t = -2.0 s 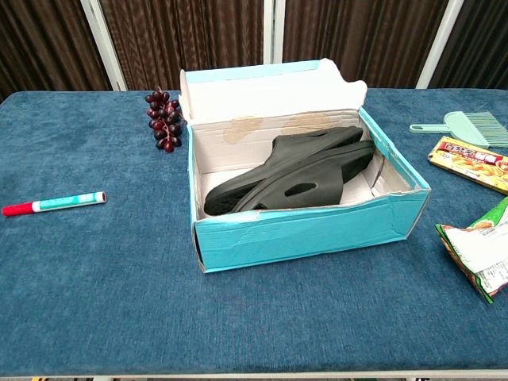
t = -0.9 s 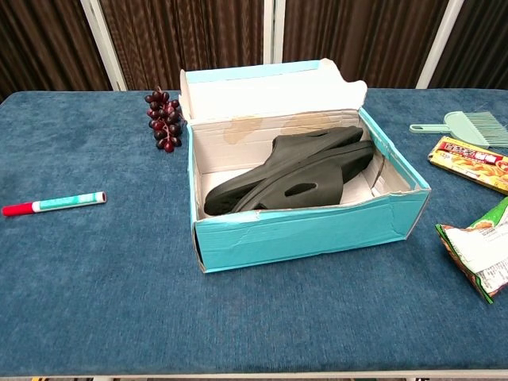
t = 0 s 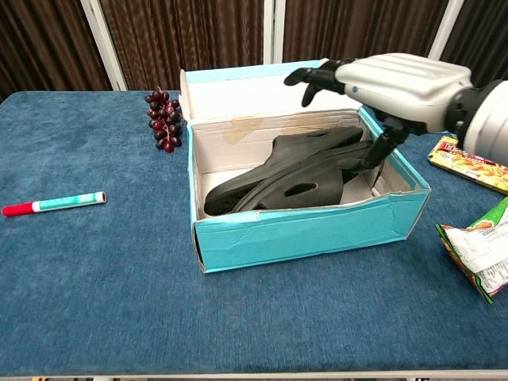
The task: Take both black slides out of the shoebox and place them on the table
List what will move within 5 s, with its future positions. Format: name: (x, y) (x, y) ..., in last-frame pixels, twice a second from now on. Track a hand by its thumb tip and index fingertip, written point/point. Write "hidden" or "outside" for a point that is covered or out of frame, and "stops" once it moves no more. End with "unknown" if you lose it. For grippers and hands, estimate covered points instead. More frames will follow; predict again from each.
black slide sandal: (300, 183) (300, 183) (300, 183) (300, 183) (293, 187) (285, 189) (283, 188) (283, 185) (280, 178) (266, 153) (254, 110)
black slide sandal: (284, 166) (284, 166) (284, 166) (284, 166) (284, 169) (283, 171) (282, 171) (281, 169) (279, 164) (267, 152) (263, 144)
turquoise shoebox: (298, 171) (298, 171) (298, 171) (298, 171) (298, 173) (298, 173) (298, 173) (298, 171) (298, 170) (277, 162) (271, 158)
five-fingered robot hand: (338, 164)/(286, 83) (305, 170)/(248, 98) (287, 194)/(231, 112) (283, 210)/(216, 131) (274, 216)/(219, 159) (266, 217)/(231, 181) (259, 211)/(234, 183) (253, 195)/(238, 174) (250, 177)/(239, 159) (245, 133)/(236, 113) (239, 77)/(231, 49)

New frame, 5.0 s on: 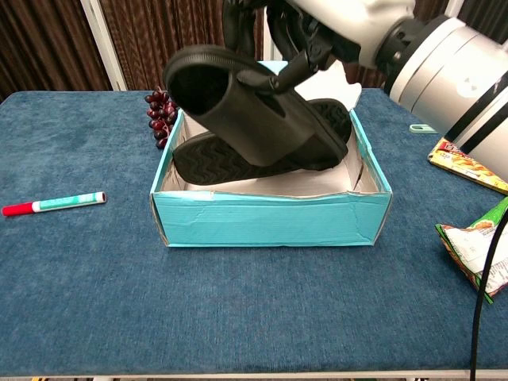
black slide sandal: (254, 110) (319, 37) (421, 20) (497, 65) (488, 113) (487, 129) (452, 167) stops
black slide sandal: (263, 144) (267, 153) stops
five-fingered robot hand: (239, 77)/(231, 49) outside outside outside (475, 94)/(475, 73) (469, 108)/(470, 91) (451, 133)/(430, 81) (402, 106)/(385, 37) (279, 152)/(230, 78) (244, 183)/(207, 135) (228, 186)/(203, 155)

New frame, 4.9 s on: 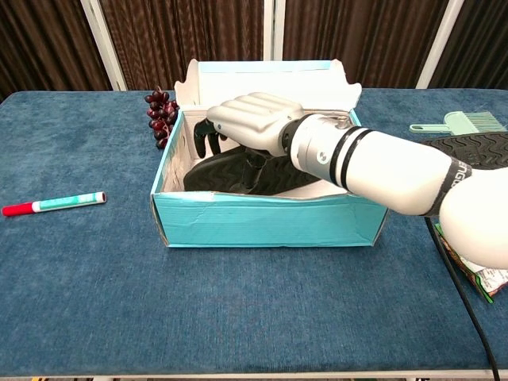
black slide sandal: (269, 157) (260, 152) (256, 111) (286, 32) (425, 44) (467, 74) (472, 104) (458, 123) (450, 131) stops
five-fingered robot hand: (231, 190)/(202, 156) (217, 171)/(210, 151) (211, 129)/(206, 103) (238, 47)/(237, 6) (371, 62)/(371, 26) (421, 94)/(419, 64) (429, 124)/(426, 99) (430, 142)/(410, 100) (433, 133)/(398, 61) outside outside

